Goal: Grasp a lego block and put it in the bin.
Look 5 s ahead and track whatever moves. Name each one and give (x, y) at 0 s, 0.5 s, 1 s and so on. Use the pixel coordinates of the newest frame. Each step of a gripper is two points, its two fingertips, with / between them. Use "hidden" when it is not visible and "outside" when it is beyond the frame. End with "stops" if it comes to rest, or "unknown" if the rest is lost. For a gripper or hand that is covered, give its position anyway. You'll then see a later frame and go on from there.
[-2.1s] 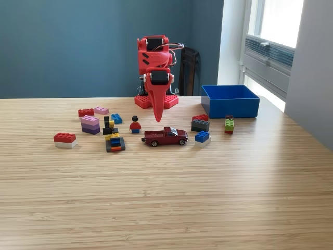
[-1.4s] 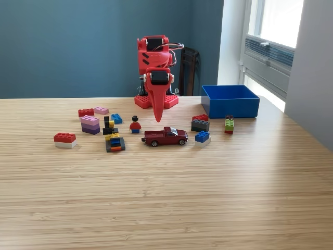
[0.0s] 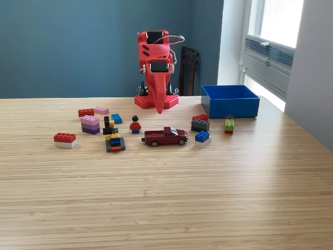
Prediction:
lego minifigure with red shirt: (135, 125) (135, 125) (135, 125) (135, 125) (135, 125) (135, 125) (135, 125) (139, 120) (145, 112) (170, 97) (198, 83)
gripper: (160, 115)/(161, 110) (163, 99)/(166, 98) (151, 109)/(156, 115) (142, 118)/(146, 125) (138, 122)/(141, 130) (134, 129)/(136, 135) (133, 132)/(135, 138) (133, 133)/(134, 134) (142, 121)/(143, 123) (162, 101)/(163, 103) (205, 90)/(208, 91)

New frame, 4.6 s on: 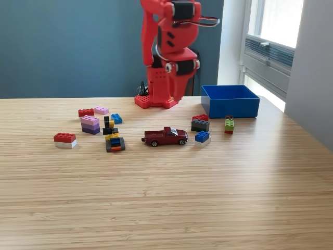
lego minifigure with red shirt: (176, 94) (203, 81) (222, 71) (227, 69) hidden hidden hidden hidden hidden hidden hidden
gripper: (172, 100)/(173, 102) (210, 86)/(213, 87) (218, 78)/(221, 79) (228, 72)/(242, 73) (235, 71)/(240, 71) (193, 90)/(193, 90) (183, 98)/(183, 98) (178, 99)/(178, 99) (152, 100)/(152, 100) (105, 100)/(104, 100) (88, 97)/(88, 97)

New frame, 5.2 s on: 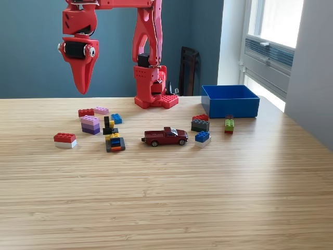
red and white lego block: (86, 115) (86, 115) (86, 115) (86, 115) (86, 115) (87, 117) (94, 113) (137, 102) (188, 89) (226, 75) (235, 73)
gripper: (82, 95)/(82, 95) (81, 98)/(81, 98) (86, 107)/(89, 111) (85, 106)/(88, 111) (86, 117)/(89, 122) (90, 119)/(91, 121) (98, 119)/(98, 121) (116, 98)/(116, 100) (185, 93)/(188, 94) (232, 76)/(236, 76) (234, 74)/(238, 74)

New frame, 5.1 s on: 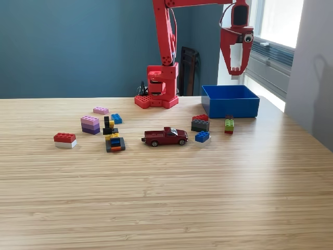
blue plastic bin: (230, 101) (230, 101) (239, 101) stops
gripper: (235, 76)/(239, 76) (236, 93)/(246, 95) (238, 89)/(246, 92) (246, 77)/(246, 77) (190, 89)/(190, 89) (163, 104)/(163, 104) (157, 109)/(157, 109) (147, 115)/(147, 115) (145, 119)/(146, 120) (159, 120)/(162, 128) (161, 120)/(165, 129)

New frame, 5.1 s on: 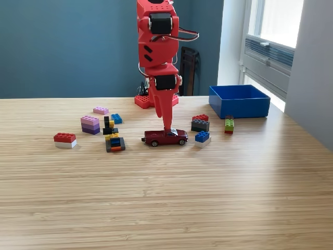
gripper: (161, 120)/(165, 129) (141, 120)/(141, 131) (111, 115)/(105, 123) (94, 110)/(84, 117) (103, 114)/(93, 121) (96, 114)/(85, 119) (82, 113)/(67, 116) (82, 118)/(67, 123) (84, 120)/(70, 125) (84, 130)/(68, 137) (84, 133)/(68, 141)

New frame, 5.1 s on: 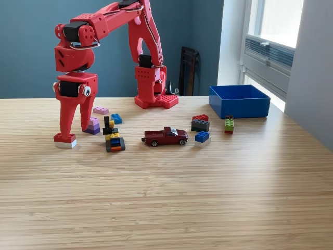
gripper: (84, 133)/(68, 141) (79, 133)/(63, 140) (78, 133)/(61, 140) (82, 134)/(66, 141) (83, 135)/(67, 142) (84, 135)/(69, 143) (86, 136)/(71, 144) (86, 136)/(72, 144) (86, 136)/(72, 144) (85, 136)/(70, 144) (104, 137)/(94, 148)

